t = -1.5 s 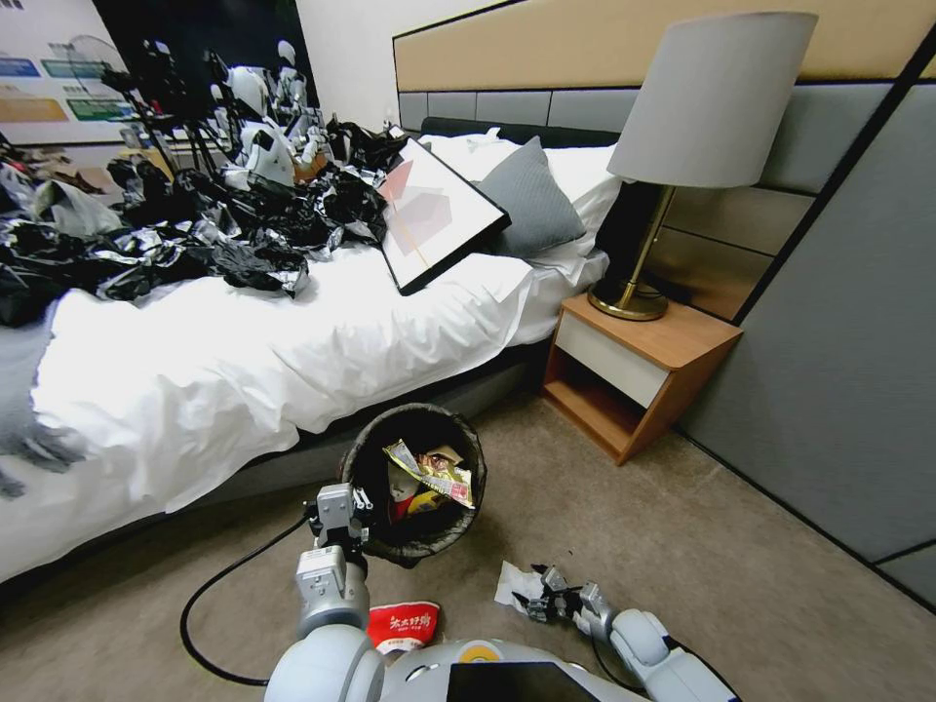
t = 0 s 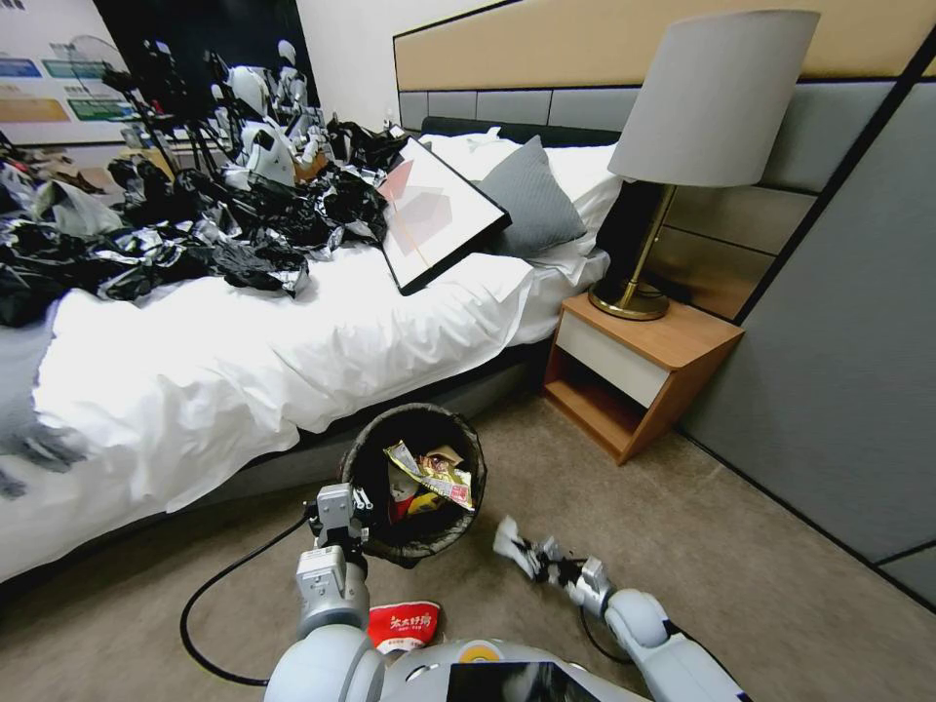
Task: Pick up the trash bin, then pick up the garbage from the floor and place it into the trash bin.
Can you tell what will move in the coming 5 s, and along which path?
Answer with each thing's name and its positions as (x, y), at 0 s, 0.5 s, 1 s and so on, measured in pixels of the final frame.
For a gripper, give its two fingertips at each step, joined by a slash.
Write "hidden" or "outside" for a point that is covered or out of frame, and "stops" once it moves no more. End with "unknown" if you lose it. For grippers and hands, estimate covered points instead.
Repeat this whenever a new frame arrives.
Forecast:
crumpled white tissue: (513, 544) (483, 502) (454, 461) (435, 438) (431, 445) (429, 453) (437, 463) (442, 468) stops
robot's right gripper: (511, 535)/(511, 536) (484, 429)/(484, 429) (454, 422)/(454, 422) (439, 441)/(439, 442) (433, 444)/(433, 444) (433, 447)/(425, 455) (443, 450)/(417, 479) (450, 442)/(413, 486) (455, 421)/(413, 471) (491, 391)/(438, 440) (560, 403)/(501, 424)

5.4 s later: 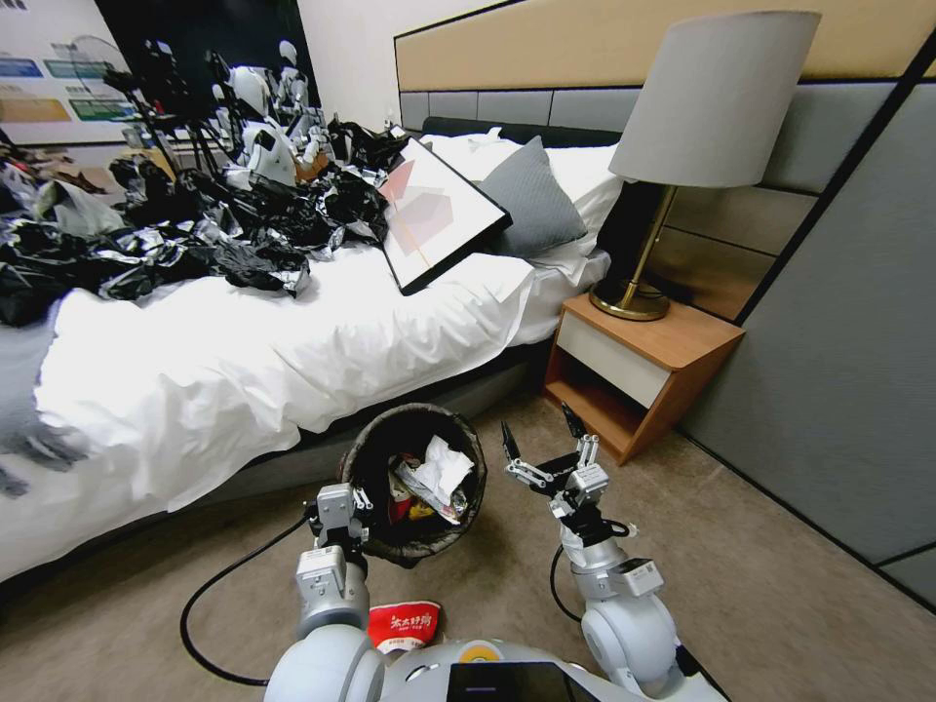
flattened red paper cup: (402, 627) (424, 616) (459, 607) (492, 605) (505, 607) (504, 600) (503, 583) (502, 566) stops
robot's right gripper: (558, 406)/(500, 425) (554, 405)/(497, 425) (553, 403)/(497, 422) (550, 401)/(494, 421) (548, 402)/(493, 421) (546, 404)/(491, 424) (546, 404)/(490, 424) (550, 397)/(494, 417) (547, 419)/(500, 436) (527, 485)/(495, 515) (521, 526)/(496, 564)

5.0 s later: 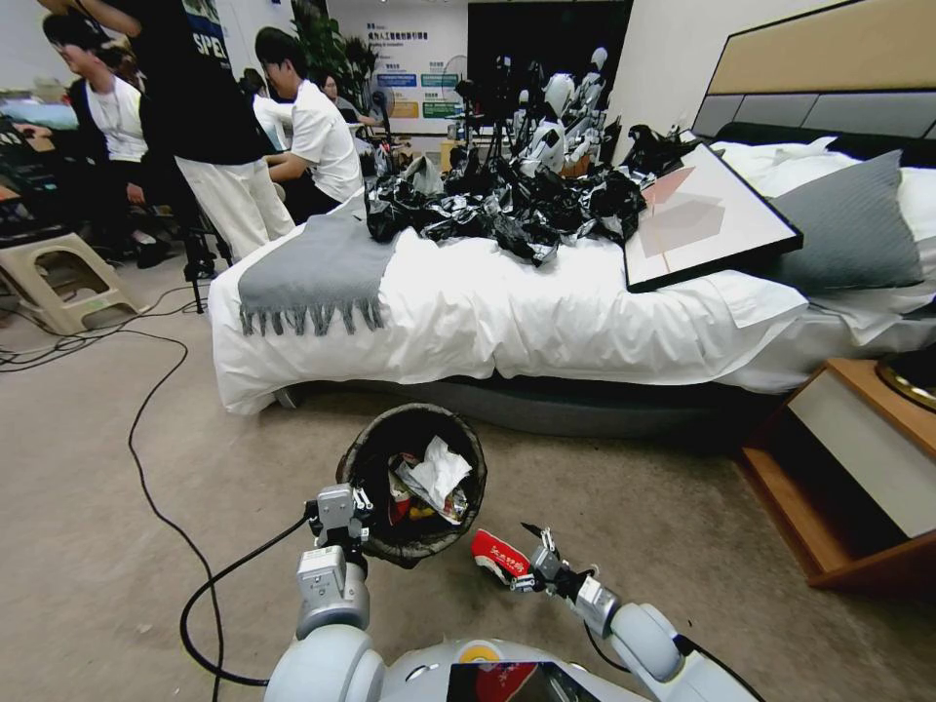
flattened red paper cup: (502, 559) (502, 559) (502, 559) (501, 556) (499, 551) (501, 549) (503, 547) (505, 519) (519, 429) (486, 361) (460, 398)
robot's right gripper: (521, 526)/(496, 564) (510, 548)/(490, 593) (516, 556)/(497, 598) (522, 547)/(502, 584) (511, 544)/(496, 571) (505, 556)/(500, 563) (507, 557)/(507, 557) (511, 523)/(510, 523) (526, 429)/(526, 429) (498, 387)/(498, 387) (431, 467)/(431, 467)

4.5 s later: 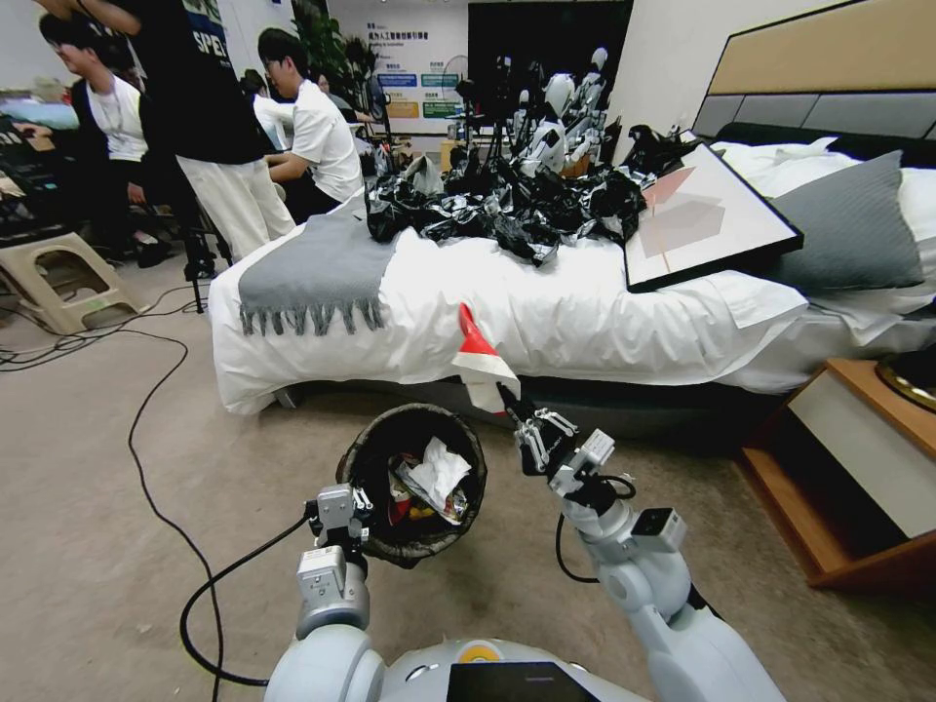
flattened red paper cup: (486, 361) (460, 398) (435, 435) (418, 464) (414, 480) (410, 496) stops
robot's right gripper: (498, 387)/(498, 387) (431, 467)/(431, 467) (428, 476)/(428, 476) (441, 471)/(441, 472) (450, 465)/(434, 485) (462, 458)/(428, 501) (483, 406)/(433, 455) (580, 389)/(520, 406) (594, 410)/(535, 421) stops

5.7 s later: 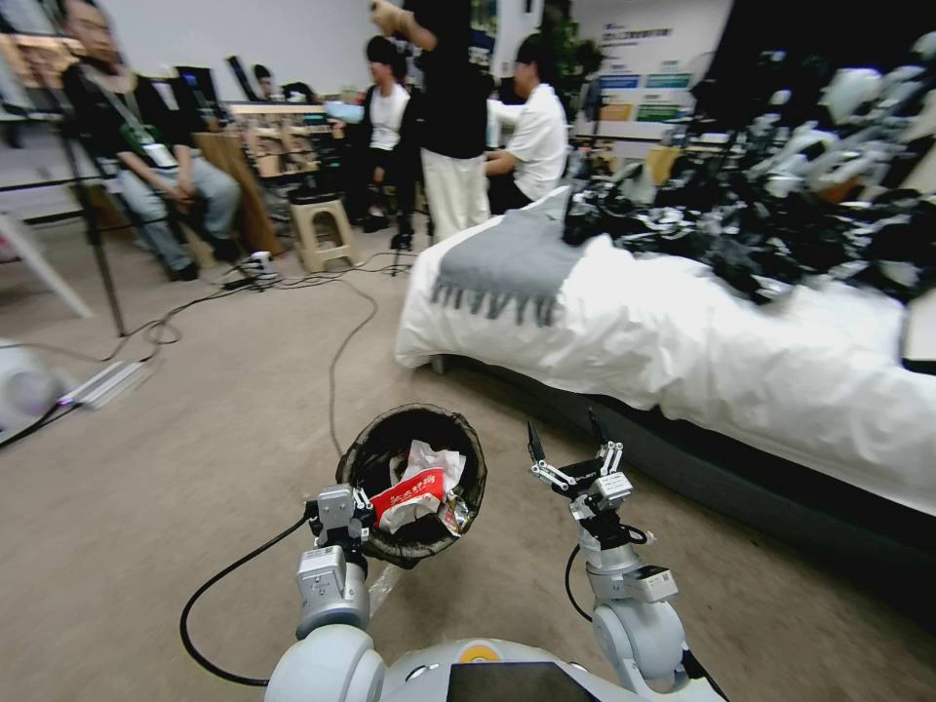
trash bin with black liner: (412, 484) (412, 484) (412, 484) (412, 484) (412, 484) (412, 484) (412, 484) (412, 484) (429, 495) (450, 510) (464, 520)
crumpled white tissue: (434, 471) (434, 471) (434, 471) (434, 471) (434, 471) (434, 471) (434, 471) (434, 471) (446, 478) (460, 486) (469, 489)
flattened red paper cup: (409, 499) (409, 499) (409, 499) (409, 499) (409, 499) (409, 499) (409, 499) (409, 499) (419, 508) (430, 520) (437, 529)
robot's left gripper: (351, 470)/(351, 470) (351, 470)/(351, 470) (351, 470)/(351, 470) (351, 470)/(351, 470) (351, 470)/(351, 470) (351, 470)/(351, 470) (351, 470)/(351, 470) (351, 470)/(351, 470) (351, 470)/(351, 470) (405, 497)/(406, 497) (408, 500)/(408, 500)

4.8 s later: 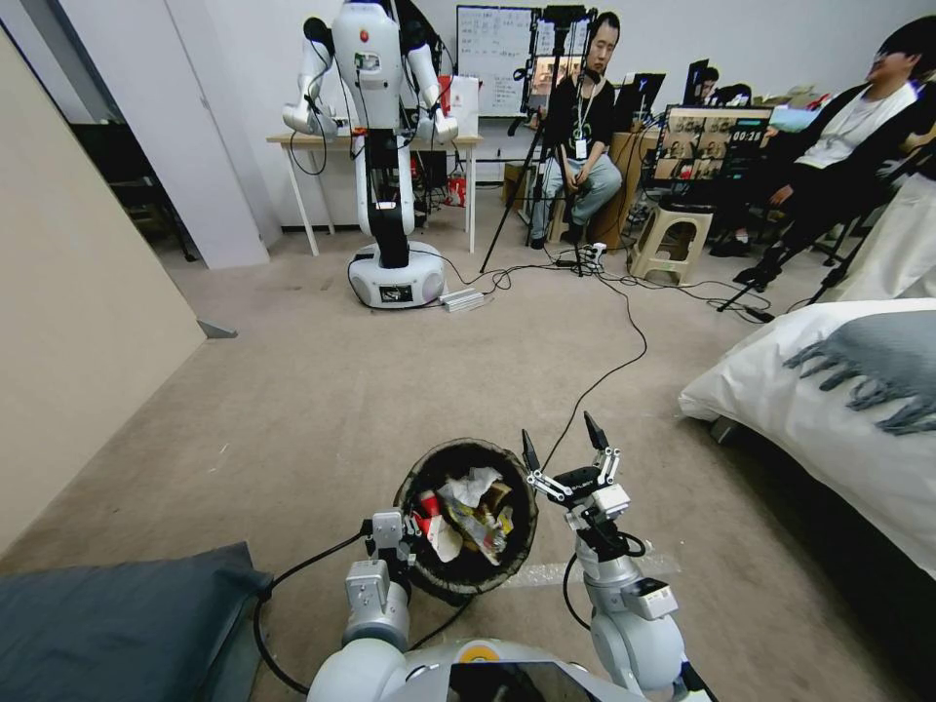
trash bin with black liner: (464, 519) (464, 521) (453, 509) (425, 493) (413, 497) (413, 506) (417, 516) (427, 537) (431, 534) (429, 490) (427, 483)
crumpled white tissue: (469, 491) (467, 483) (457, 473) (429, 457) (416, 465) (416, 476) (421, 485) (444, 501) (452, 506) hidden hidden
flattened red paper cup: (437, 528) (437, 530) (427, 519) (400, 502) (391, 509) (394, 520) (401, 530) (410, 534) (413, 529) (415, 500) (414, 493)
robot's left gripper: (407, 499)/(408, 499) (408, 500)/(408, 500) (392, 488)/(393, 488) (366, 478)/(366, 478) (358, 487)/(358, 487) (366, 505)/(367, 505) (375, 519)/(375, 519) (375, 521)/(389, 515) (366, 518)/(395, 507) (366, 513)/(396, 501) (363, 508)/(395, 496)
robot's right gripper: (583, 415)/(523, 434) (583, 415)/(523, 433) (581, 419)/(522, 438) (581, 420)/(521, 438) (580, 423)/(520, 443) (577, 427)/(517, 446) (572, 430)/(514, 450) (569, 432)/(511, 453) (565, 435)/(507, 457) (562, 434)/(503, 458) (555, 436)/(498, 461)

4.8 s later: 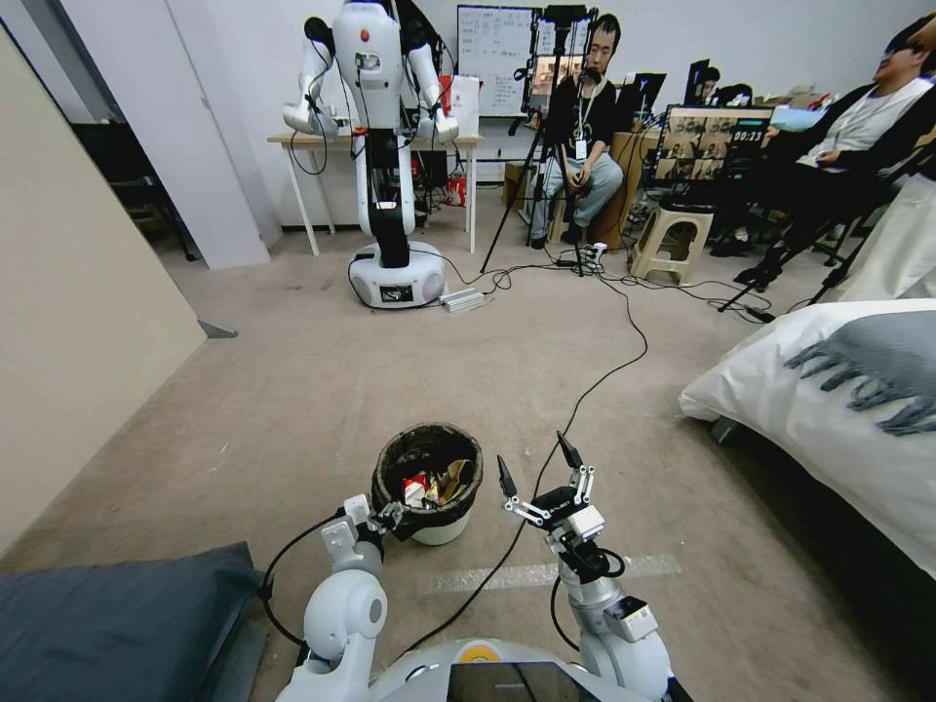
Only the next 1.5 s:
robot's left gripper: (365, 511)/(396, 498) (344, 487)/(388, 475) (354, 450)/(413, 454) (354, 448)/(414, 453)
robot's right gripper: (556, 435)/(498, 460) (559, 436)/(502, 458) (591, 439)/(532, 446) (593, 440)/(534, 446)

